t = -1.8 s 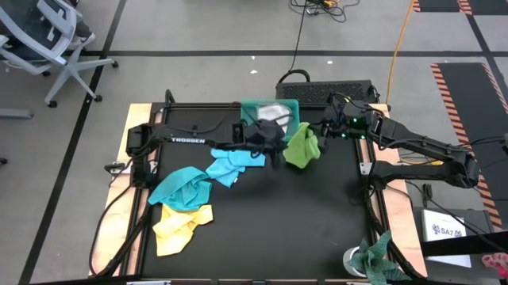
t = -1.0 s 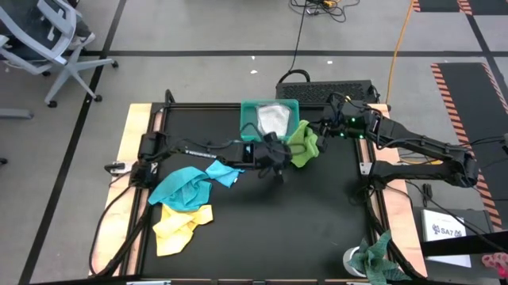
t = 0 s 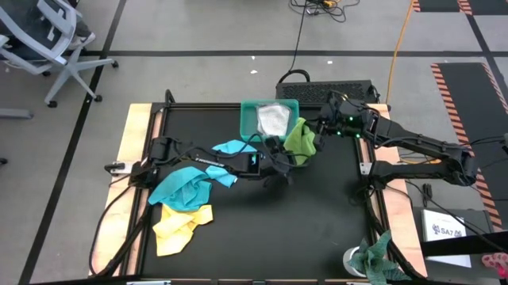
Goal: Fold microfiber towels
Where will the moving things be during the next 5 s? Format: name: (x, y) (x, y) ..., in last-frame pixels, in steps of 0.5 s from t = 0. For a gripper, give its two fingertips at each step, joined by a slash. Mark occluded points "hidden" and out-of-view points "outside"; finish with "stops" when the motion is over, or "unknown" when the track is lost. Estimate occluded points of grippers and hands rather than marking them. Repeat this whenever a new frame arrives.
green microfiber towel: (299, 143) (295, 142) (293, 142) (292, 141) (291, 140) (290, 140) (289, 139) (288, 140) stops
robot's left gripper: (293, 152)/(295, 158) (293, 151)/(295, 157) (290, 147)/(292, 153) (289, 146)/(291, 149) (287, 142)/(287, 142) (288, 149)/(290, 153) (289, 151)/(292, 157) (290, 150)/(292, 157) (289, 149)/(292, 155) (287, 147)/(290, 153) (285, 143)/(289, 149)
robot's right gripper: (303, 121)/(303, 121) (298, 121)/(298, 121) (293, 120)/(293, 120) (293, 120)/(293, 120) (294, 121)/(294, 121) (294, 120)/(294, 120) (290, 117)/(290, 117) (287, 120)/(287, 120) (284, 120)/(284, 120) stops

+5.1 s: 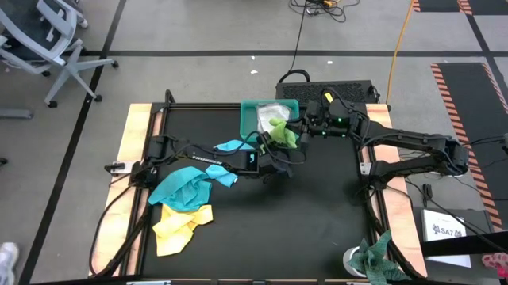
green microfiber towel: (284, 139) (286, 142) (283, 139) (282, 139) (282, 138) (282, 138) (281, 138) (281, 138) (285, 143) (289, 151) (297, 166)
robot's left gripper: (285, 144)/(289, 150) (286, 151)/(290, 157) (284, 153)/(287, 158) (282, 149)/(286, 155) (283, 145)/(287, 151) (284, 145)/(289, 150) (283, 144)/(288, 149) (283, 143)/(288, 148) (287, 150)/(288, 151) (286, 154)/(286, 154) (283, 154)/(283, 154)
robot's right gripper: (283, 123)/(283, 123) (285, 123)/(285, 123) (285, 115)/(285, 115) (283, 119)/(283, 119) (283, 121)/(283, 121) (283, 116)/(283, 116) (281, 120)/(281, 120) (281, 123)/(281, 123) (286, 124)/(286, 124) (295, 143)/(295, 143) (300, 155)/(300, 155)

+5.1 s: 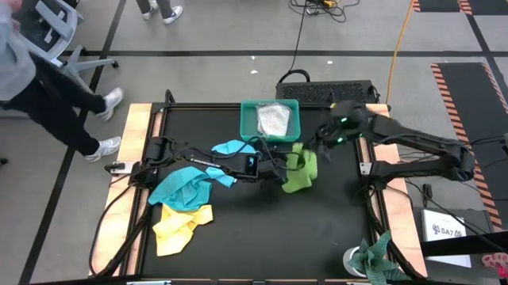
green microfiber towel: (298, 169) (319, 146) (308, 140) (298, 129) (296, 125) (292, 125) (287, 126) (283, 125) stops
robot's left gripper: (281, 154)/(281, 154) (279, 151)/(279, 152) (286, 132)/(287, 133) (290, 131)/(291, 132) (288, 129)/(290, 134) (291, 127)/(294, 137) (284, 119)/(288, 129) (277, 112)/(281, 121) (271, 112)/(276, 120) stops
robot's right gripper: (301, 146)/(301, 146) (327, 109)/(327, 109) (311, 107)/(311, 107) (304, 87)/(304, 87) (300, 86)/(300, 86) (290, 88)/(290, 88) (286, 89)/(286, 89) stops

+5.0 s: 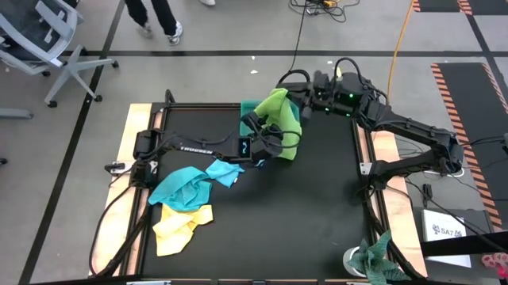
green microfiber towel: (279, 123) (280, 128) (279, 133) (284, 128) (303, 120) (301, 123) (298, 119) (294, 116) (292, 116) (284, 117) (280, 117)
robot's left gripper: (268, 114)/(274, 122) (267, 106)/(272, 113) (270, 112)/(270, 112) (267, 110)/(267, 110) (268, 108)/(269, 109) (292, 124)/(292, 124) (296, 121)/(298, 125) (297, 122)/(300, 128) (295, 117)/(299, 127) (290, 113)/(295, 122) (280, 111)/(286, 119)
robot's right gripper: (283, 92)/(283, 92) (282, 98)/(282, 98) (287, 107)/(287, 107) (302, 98)/(302, 98) (319, 86)/(319, 86) (312, 84)/(312, 84) (309, 78)/(309, 78) (299, 80)/(299, 80) (292, 79)/(292, 79) (285, 86)/(285, 86) (284, 87)/(284, 87)

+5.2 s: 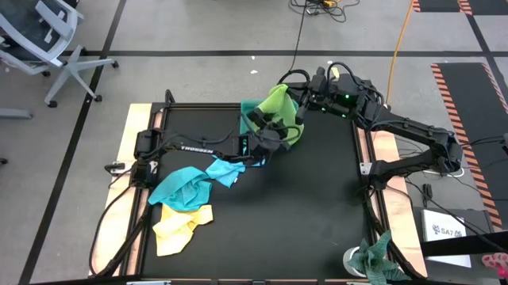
green microfiber towel: (280, 117) (278, 120) (278, 121) (279, 122) (279, 126) (280, 125) (285, 124) (292, 124) (292, 131) (287, 144) (283, 165)
robot's left gripper: (277, 110)/(283, 118) (280, 116)/(286, 124) (278, 114)/(285, 122) (277, 111)/(286, 118) (273, 108)/(282, 114) (278, 116)/(278, 117) (279, 116)/(279, 117) (284, 115)/(284, 115) (282, 94)/(282, 94) (277, 130)/(277, 130) (261, 172)/(261, 172)
robot's right gripper: (284, 87)/(284, 87) (284, 88)/(284, 88) (283, 89)/(283, 89) (279, 92)/(279, 92) (275, 97)/(275, 97) (278, 96)/(278, 96) (303, 89)/(303, 89) (314, 99)/(314, 99) (321, 83)/(321, 83) (313, 130)/(313, 130) (309, 172)/(309, 172)

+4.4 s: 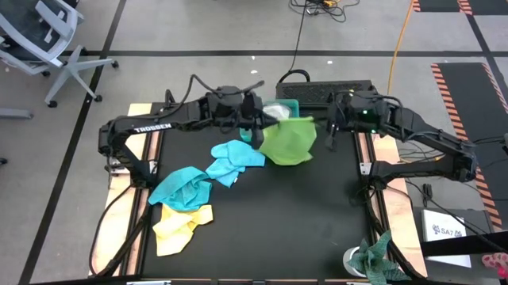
green microfiber towel: (288, 140) (284, 161) (279, 181) (277, 200) (277, 208) (276, 213) (276, 214) (277, 214) (279, 215) (288, 218) (289, 218)
robot's left gripper: (279, 122)/(279, 122) (264, 163)/(264, 163) (252, 212)/(252, 212) (249, 242)/(249, 242) (264, 253)/(264, 256) (263, 258)/(264, 266) (275, 217)/(278, 223) (268, 214)/(271, 221) (266, 215)/(270, 221) (267, 216)/(271, 222) (263, 229)/(267, 235)
robot's right gripper: (315, 120)/(315, 120) (309, 164)/(309, 164) (303, 205)/(303, 205) (316, 231)/(316, 231) (312, 225)/(312, 225) (313, 218)/(313, 218) (309, 219)/(309, 219) (304, 244)/(304, 244) (311, 256)/(311, 256) (318, 263)/(318, 263) (313, 223)/(313, 223)

